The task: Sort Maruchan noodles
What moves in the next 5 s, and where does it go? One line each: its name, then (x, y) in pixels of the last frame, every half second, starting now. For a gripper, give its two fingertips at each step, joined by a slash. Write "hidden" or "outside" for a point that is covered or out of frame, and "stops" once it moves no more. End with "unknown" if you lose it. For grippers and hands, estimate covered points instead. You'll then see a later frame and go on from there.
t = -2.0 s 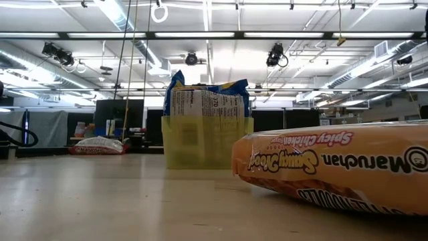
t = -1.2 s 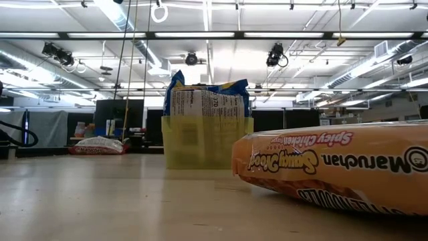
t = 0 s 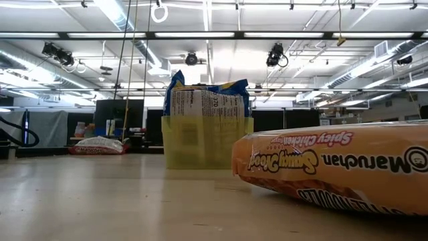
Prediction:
red and white Maruchan noodle packet: (98, 146) (98, 146) (98, 146) (98, 146) (98, 146) (98, 146) (98, 146) (99, 146) (101, 146) (112, 147) (112, 147)
robot's left gripper: outside outside outside (154, 22)/(155, 14) (111, 78)/(114, 76) (110, 91)/(112, 93) (105, 101)/(107, 104) (100, 126)/(108, 132) (113, 148)/(122, 151) (129, 123)/(140, 127) (123, 145)/(133, 150)

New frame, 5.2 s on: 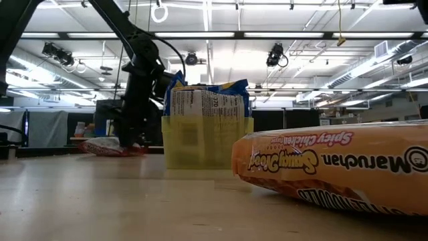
red and white Maruchan noodle packet: (112, 147) (166, 112) (228, 35) (259, 9) (316, 5) (412, 5) hidden hidden hidden hidden hidden
robot's left gripper: (125, 149)/(128, 150) (165, 93)/(165, 92) (224, 3)/(225, 2) outside outside outside outside outside outside outside outside
robot's right gripper: outside (326, 19)/(318, 19) outside outside outside outside outside outside outside outside outside

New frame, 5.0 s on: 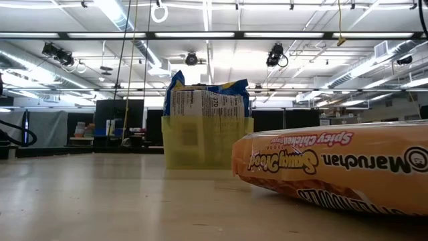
robot's right gripper: outside outside outside outside outside outside outside outside outside outside/(385, 22) outside/(408, 143)

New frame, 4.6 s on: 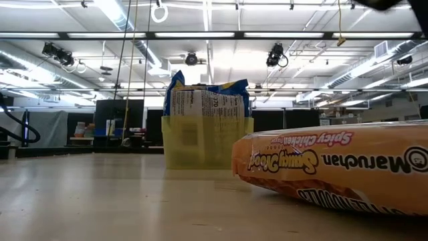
orange Maruchan spicy chicken noodle packet: (348, 166) (348, 166) (309, 173) (249, 168) (185, 161) (167, 162) (133, 164) (82, 162) (84, 163) (74, 157) (1, 115)
robot's left gripper: outside outside (300, 93)/(254, 156) (171, 139)/(132, 162) (119, 98)/(51, 102) (184, 94)/(160, 113) (76, 134)/(5, 160) (36, 106)/outside (34, 153)/outside (8, 149)/outside outside
robot's right gripper: outside/(427, 44) outside/(395, 148) (302, 120)/(299, 129) outside/(370, 40) (406, 12)/(396, 50) (382, 39)/(378, 63) (378, 39)/(375, 62) (391, 32)/(384, 57) (363, 39)/(363, 60) (359, 46)/(360, 66) (359, 42)/(362, 65)

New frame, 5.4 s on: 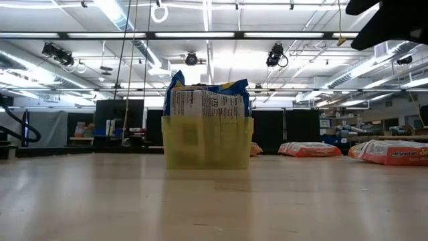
robot's right gripper: (349, 19)/(354, 50) (347, 23)/(355, 54) (359, 14)/(366, 49) (359, 8)/(366, 45) outside/(322, 29) (300, 1)/(300, 21) (328, 6)/(323, 24) outside/(338, 18) outside/(337, 17) outside/(339, 14) outside/(344, 10)

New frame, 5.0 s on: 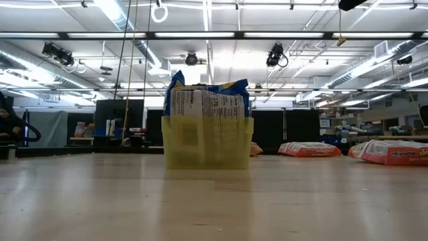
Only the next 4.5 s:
robot's right gripper: outside/(344, 10) outside/(342, 9) outside/(362, 0) outside outside outside outside outside outside outside

